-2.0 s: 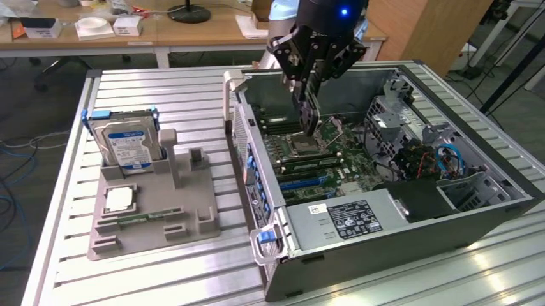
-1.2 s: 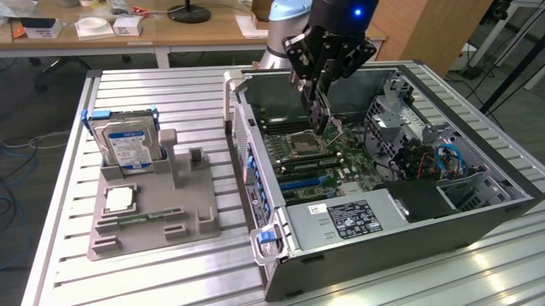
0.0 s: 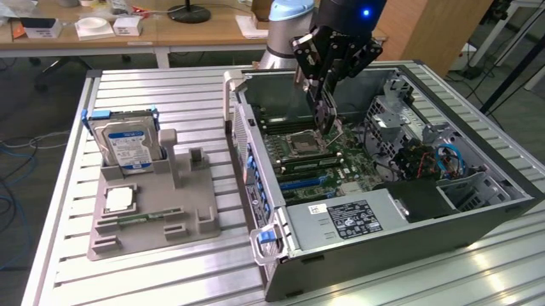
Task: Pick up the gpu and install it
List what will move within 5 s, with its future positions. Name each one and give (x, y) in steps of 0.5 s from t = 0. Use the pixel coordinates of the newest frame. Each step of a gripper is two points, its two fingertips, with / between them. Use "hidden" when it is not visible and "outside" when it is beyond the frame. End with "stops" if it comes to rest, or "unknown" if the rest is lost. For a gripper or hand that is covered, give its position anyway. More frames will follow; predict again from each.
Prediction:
graphics card: (320, 101) (322, 100) (324, 99) (326, 98) (327, 98) stops
gripper: (325, 96)/(315, 96) (328, 95)/(319, 96) (331, 95)/(322, 96) (333, 95)/(324, 96) stops

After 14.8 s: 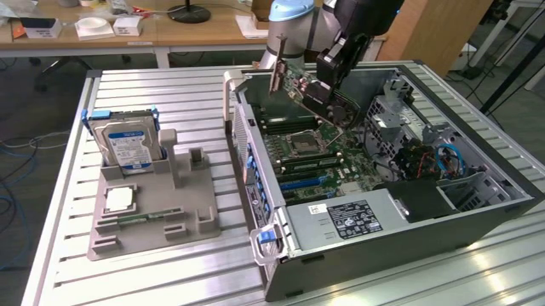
graphics card: (317, 93) (322, 92) (326, 92) (329, 92) (328, 92) (328, 92) (327, 93) (326, 94) (325, 95) stops
gripper: (328, 94)/(323, 98) (334, 94)/(329, 98) (339, 93)/(334, 98) (342, 93)/(338, 98) stops

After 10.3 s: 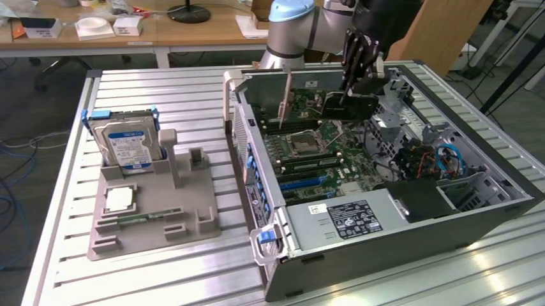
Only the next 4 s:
graphics card: (329, 105) (328, 108) (326, 110) (325, 113) (324, 115) (323, 118) (322, 121) stops
gripper: (343, 98)/(345, 105) (342, 101)/(344, 107) (341, 103)/(343, 110) (340, 106)/(342, 112) (339, 108)/(341, 115) (338, 111)/(340, 118) (337, 114)/(339, 120) stops

